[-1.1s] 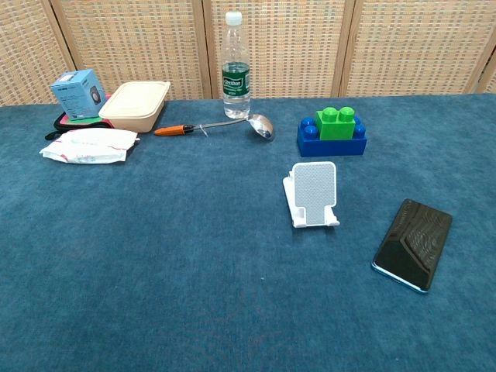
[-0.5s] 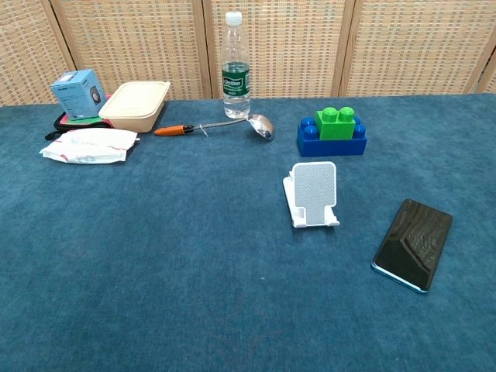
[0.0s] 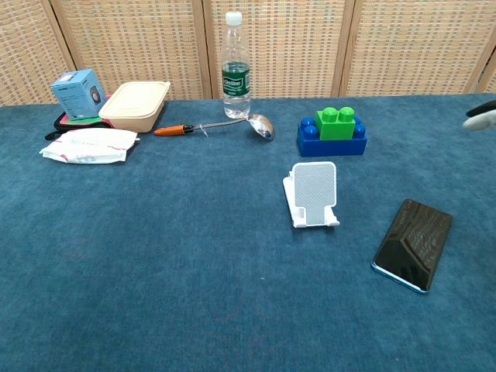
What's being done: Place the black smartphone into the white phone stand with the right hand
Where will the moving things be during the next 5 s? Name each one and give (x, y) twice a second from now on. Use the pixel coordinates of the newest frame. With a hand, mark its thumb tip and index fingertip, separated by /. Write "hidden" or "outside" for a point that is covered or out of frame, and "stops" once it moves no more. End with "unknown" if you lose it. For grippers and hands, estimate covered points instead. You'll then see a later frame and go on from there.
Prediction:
black smartphone: (413, 245) (413, 245) (413, 245) (413, 245) (414, 247) (417, 249) (427, 241) (425, 166) (363, 94) (323, 125) (337, 151)
silver and black robot hand: (494, 182)/(464, 125) (485, 242)/(402, 191) (467, 258)/(396, 221) (453, 259)/(387, 225) (445, 260)/(386, 229) (446, 262)/(388, 230) (457, 253)/(397, 220) (452, 178)/(393, 147) (389, 103)/(332, 81) (346, 142)/(292, 130) (359, 170)/(306, 159)

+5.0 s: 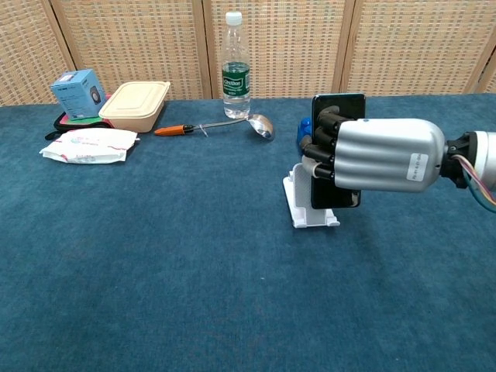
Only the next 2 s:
black smartphone: (337, 151) (329, 163) (325, 169) (321, 173) (321, 173)
silver and black robot hand: (359, 170)/(306, 159) (351, 181)/(296, 172) (349, 185)/(294, 178) (353, 170)/(264, 158) (482, 102)/(401, 30)

